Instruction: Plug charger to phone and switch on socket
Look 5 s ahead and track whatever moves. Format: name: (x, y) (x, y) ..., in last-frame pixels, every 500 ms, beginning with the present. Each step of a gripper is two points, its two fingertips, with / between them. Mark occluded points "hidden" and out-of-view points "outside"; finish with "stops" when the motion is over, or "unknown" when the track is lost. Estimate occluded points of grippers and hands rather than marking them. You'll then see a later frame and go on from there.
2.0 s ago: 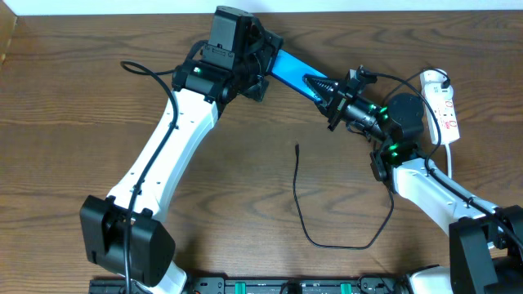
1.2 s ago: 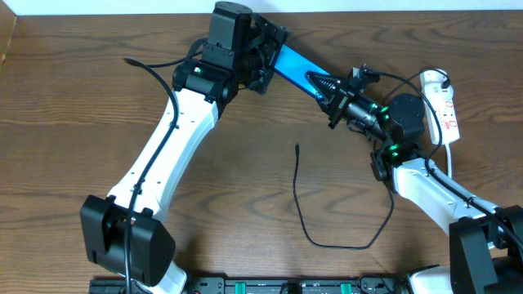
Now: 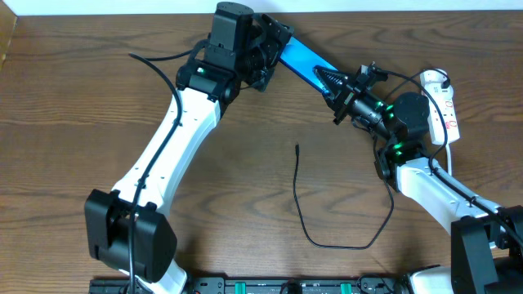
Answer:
blue-screen smartphone: (306, 63) (311, 61) (311, 62) (310, 64) (309, 65) (295, 60) (244, 59) (226, 73) stops
robot's left gripper: (273, 65)/(291, 29) (283, 60)/(297, 26) (290, 52)/(302, 25) (295, 44)/(300, 34) (297, 40)/(297, 39) (280, 35)/(281, 34) (238, 34)/(238, 33) (225, 40)/(225, 39) stops
robot's right gripper: (314, 70)/(314, 71) (321, 68)/(321, 68) (320, 69)/(320, 70) (319, 70)/(319, 71) (319, 70)/(319, 71) (330, 56)/(314, 88) (319, 96)/(324, 116) (290, 115)/(321, 127) (281, 145)/(315, 150) (285, 161)/(312, 165) (291, 159)/(313, 161)

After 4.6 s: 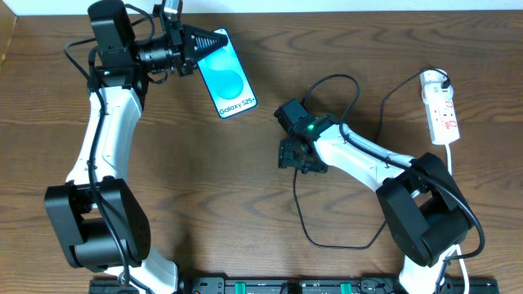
blue-screen smartphone: (225, 73) (224, 73) (224, 73) (224, 73) (208, 69) (190, 50) (176, 38) (177, 43) (181, 46) stops
black charging cable: (386, 183) (383, 182) (380, 182) (377, 181) (362, 178) (354, 169) (343, 162) (336, 157) stops
robot's left gripper: (226, 40)/(226, 40) (226, 40)/(226, 40) (226, 40)/(226, 40) (226, 41)/(226, 40) (207, 35)/(207, 34) (184, 14)/(183, 13) (164, 1)/(163, 0) (170, 8)/(169, 7) (173, 9)/(173, 8) stops
robot's right gripper: (286, 161)/(311, 164) (291, 158)/(312, 161) (302, 160)/(302, 160) (261, 159)/(261, 159) (227, 165)/(227, 165) (230, 145)/(230, 145) (225, 124)/(225, 124) (224, 116)/(224, 116) (223, 110)/(223, 110) stops

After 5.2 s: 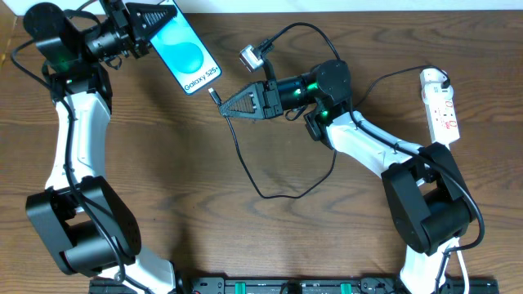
robot's left gripper: (175, 11)/(175, 11) (181, 12)/(181, 11) (181, 13)/(181, 12) (181, 13)/(181, 12) (182, 14)/(181, 13) (183, 14)/(183, 13) (183, 12)/(183, 11) (161, 7)/(161, 6) (168, 18)/(167, 17) stops

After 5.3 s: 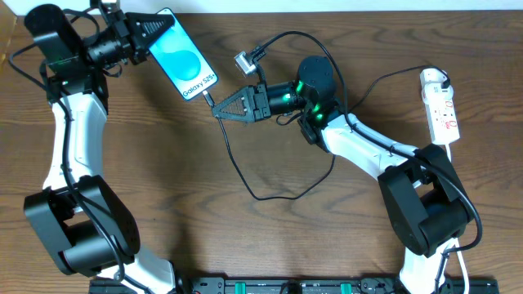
blue-screen smartphone: (181, 54) (185, 56) (187, 57) (187, 59) (179, 59) (195, 63) (252, 109) (286, 143) (291, 155) (291, 159) (289, 161)
black charging cable: (333, 155) (333, 155) (333, 156) (334, 156) (334, 153) (334, 155) (354, 169) (377, 177) (380, 179) stops
robot's left gripper: (174, 21)/(174, 20) (179, 22)/(179, 22) (185, 23)/(185, 23) (181, 24)/(180, 23) (173, 25)/(173, 24) (194, 28)/(194, 28) (258, 81)/(258, 80) (296, 119)/(297, 119) (304, 132)/(305, 132) (298, 135)/(299, 135) (297, 138)/(298, 137)
robot's right gripper: (215, 112)/(215, 112) (215, 114)/(215, 114) (215, 114)/(215, 114) (214, 106)/(216, 110) (259, 84)/(269, 100) (314, 94)/(343, 109) (359, 98)/(400, 115) stops

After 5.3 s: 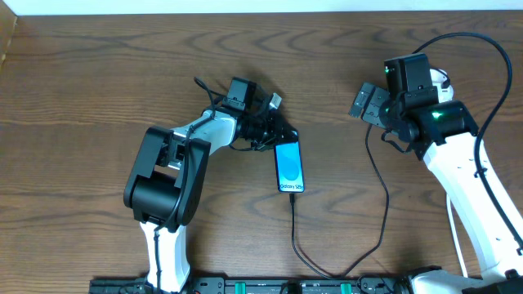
robot's left gripper: (296, 140)/(296, 140) (292, 141)/(293, 141) (289, 143)/(298, 139) (286, 145)/(298, 140) (282, 145)/(295, 140) (275, 144)/(290, 138) (272, 142)/(287, 137) (269, 140)/(284, 135) (263, 137)/(290, 128) (212, 133)/(243, 124) (159, 124)/(200, 117)

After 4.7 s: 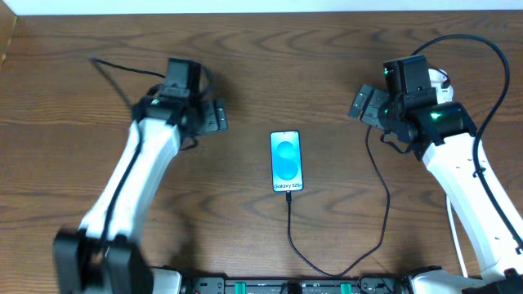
robot's left gripper: (183, 124)/(219, 117) (149, 125)/(193, 117) stops
robot's right gripper: (357, 101)/(397, 117) (357, 101)/(397, 118) (356, 104)/(396, 119) (382, 83)/(426, 86) (457, 66)/(498, 75) (437, 86)/(468, 94) (430, 89)/(459, 96) (422, 93)/(452, 99) stops

